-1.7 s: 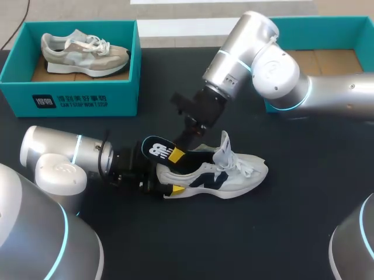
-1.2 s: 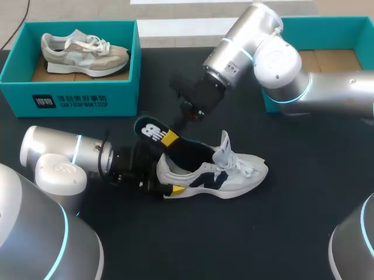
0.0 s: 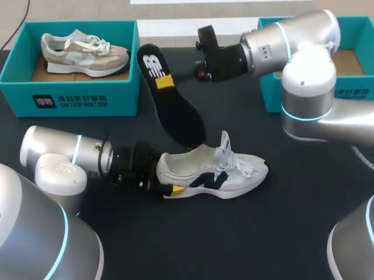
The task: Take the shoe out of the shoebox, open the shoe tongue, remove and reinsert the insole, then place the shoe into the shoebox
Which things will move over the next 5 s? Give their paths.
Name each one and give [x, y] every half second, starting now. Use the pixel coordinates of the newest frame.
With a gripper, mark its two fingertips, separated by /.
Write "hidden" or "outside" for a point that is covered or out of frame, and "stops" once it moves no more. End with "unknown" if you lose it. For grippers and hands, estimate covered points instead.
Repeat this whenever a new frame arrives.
black and blue insole: [172, 99] [175, 72] [179, 58] [198, 52] [223, 56] [230, 73] [225, 81] [219, 88] [217, 93] stops
robot's left gripper: [183, 169]/[183, 191] [183, 169]/[183, 191] [183, 169]/[183, 191] [183, 169]/[183, 191] [183, 169]/[183, 191] [183, 169]/[183, 191] [183, 169]/[183, 191] [183, 169]/[183, 191] [183, 169]/[184, 191] [179, 169]/[178, 194] [171, 166]/[173, 189]
robot's right gripper: [157, 86]/[157, 85] [158, 48]/[158, 48] [163, 39]/[163, 39] [186, 20]/[186, 20] [212, 27]/[212, 27] [216, 48]/[216, 48] [208, 55]/[208, 55] [202, 59]/[202, 59] [205, 62]/[205, 62] stops

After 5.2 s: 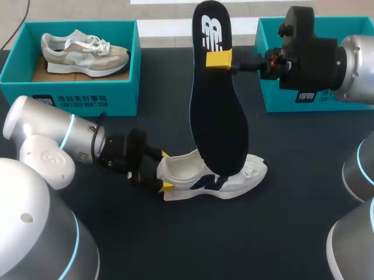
robot's left gripper: [170, 165]/[172, 188] [167, 162]/[170, 185] [165, 157]/[169, 177] [167, 154]/[171, 174] [166, 149]/[168, 168] [174, 146]/[178, 169] [180, 148]/[184, 175] [182, 149]/[188, 175] [182, 133]/[186, 158] [191, 135]/[193, 160] [199, 145]/[201, 165]

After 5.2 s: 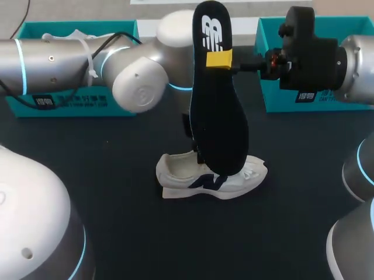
white sneaker with navy logo: [211, 173] [211, 173] [207, 168] [204, 169] [199, 168] [198, 159] [212, 165] [211, 176] [209, 179] stops
robot's left gripper: [202, 149]/[204, 166] [204, 160]/[205, 165] [203, 162]/[203, 162] [202, 156]/[201, 156] [201, 159]/[200, 160] [204, 153]/[202, 153] [219, 160]/[217, 159] [219, 169]/[218, 169] [216, 171]/[215, 171] [218, 176]/[214, 175] [231, 149]/[206, 147]

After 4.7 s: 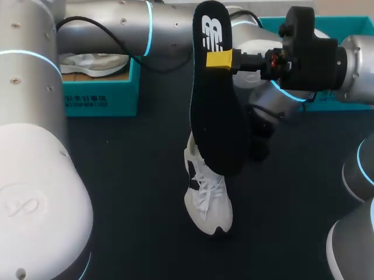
black and blue insole: [219, 93] [219, 93] [217, 95] [218, 95] [219, 94] [219, 94] [219, 94] [225, 86] [232, 92] [224, 84] [219, 81]
robot's left gripper: [224, 169]/[212, 166] [232, 138]/[203, 138] [224, 133]/[193, 134] [210, 124]/[180, 128] [206, 120]/[174, 125] [206, 119]/[174, 127] [205, 118]/[174, 128] [204, 106]/[173, 118] [193, 88]/[164, 101] [181, 63]/[158, 79] [173, 56]/[158, 74]
robot's right gripper: [206, 63]/[206, 63] [206, 63]/[206, 64] [205, 65]/[205, 65] [207, 64]/[207, 64] [207, 64]/[207, 64] [207, 64]/[207, 64] [207, 64]/[207, 64] [217, 51]/[217, 52] [223, 57]/[223, 58] [216, 48]/[216, 49] [213, 46]/[213, 47]

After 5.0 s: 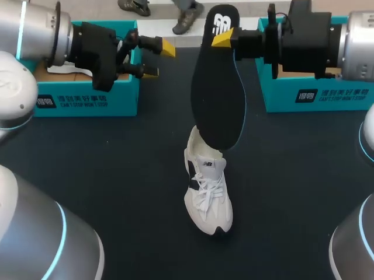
black and blue insole: [219, 81] [205, 77] [186, 75] [173, 71] [167, 70] [172, 71] [172, 70] [165, 68] [154, 69] stops
robot's left gripper: [173, 56]/[158, 74] [170, 52]/[165, 74] [170, 48]/[170, 72] [164, 50]/[170, 75] [162, 55]/[168, 82] [160, 59]/[164, 81] [167, 69]/[168, 72] [159, 69]/[159, 71] [146, 68]/[146, 70] stops
robot's right gripper: [213, 46]/[213, 47] [201, 44]/[201, 45] [185, 48]/[185, 49] [180, 45]/[180, 46] [166, 45]/[167, 46] [171, 46]/[171, 47] [170, 48]/[170, 49] [179, 39]/[182, 58] [183, 31]/[188, 65] [221, 33]/[216, 61] [241, 41]/[240, 65]

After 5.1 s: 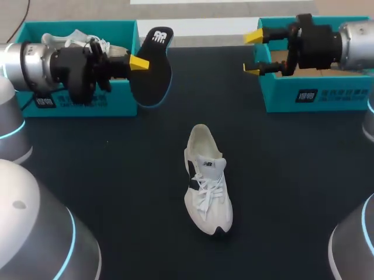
black and blue insole: [152, 69] [155, 62] [158, 55] [159, 51] [157, 47] [153, 46] [154, 53] [155, 62] [156, 68] [161, 74] [165, 79]
robot's left gripper: [148, 69]/[148, 71] [150, 65]/[150, 66] [160, 55]/[160, 57] [156, 49]/[156, 52] [151, 51]/[151, 54] [150, 49]/[149, 51] [148, 52]/[147, 53] [150, 62]/[149, 62] [149, 56]/[148, 56] [154, 60]/[154, 59] [164, 68]/[163, 66]
robot's right gripper: [244, 45]/[244, 69] [247, 44]/[249, 68] [247, 44]/[249, 69] [247, 44]/[249, 69] [247, 44]/[249, 69] [247, 44]/[249, 69] [247, 44]/[249, 69] [247, 44]/[249, 69] [247, 44]/[249, 69] [247, 45]/[251, 66] [242, 54]/[256, 68]

